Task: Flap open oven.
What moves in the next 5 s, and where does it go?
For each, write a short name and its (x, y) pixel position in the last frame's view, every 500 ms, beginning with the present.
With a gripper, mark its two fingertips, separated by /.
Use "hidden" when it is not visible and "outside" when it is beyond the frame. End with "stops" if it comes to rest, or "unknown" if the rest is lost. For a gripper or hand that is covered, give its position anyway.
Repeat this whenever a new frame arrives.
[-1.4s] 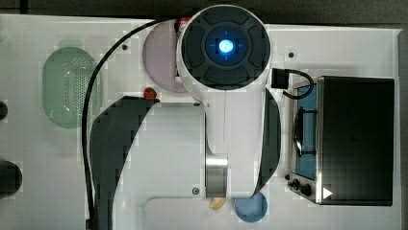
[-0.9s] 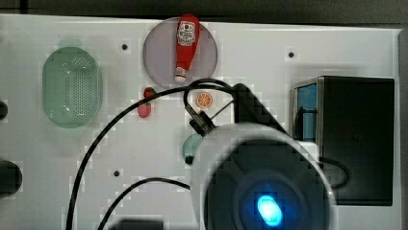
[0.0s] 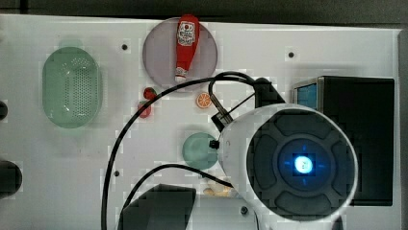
blue oven door with black handle: (306, 132) (306, 132) (306, 132) (306, 132) (306, 132) (306, 132) (306, 132) (306, 132) (289, 131) (276, 130) (271, 130)
gripper: (241, 151)/(232, 138) (258, 153)/(248, 143) (287, 143)/(276, 136) (325, 141)/(313, 139) (324, 147)/(313, 145) (319, 140)/(308, 139) (315, 139)/(304, 138) (304, 133)/(294, 133) (278, 130)/(268, 130) (257, 129)/(249, 130) (248, 133)/(241, 134)

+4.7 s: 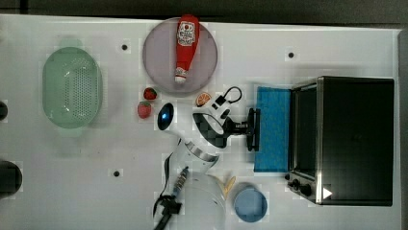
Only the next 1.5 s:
gripper: (251, 131)/(243, 132) (248, 133)/(241, 134) (246, 129)/(239, 129) (221, 105)/(213, 100)

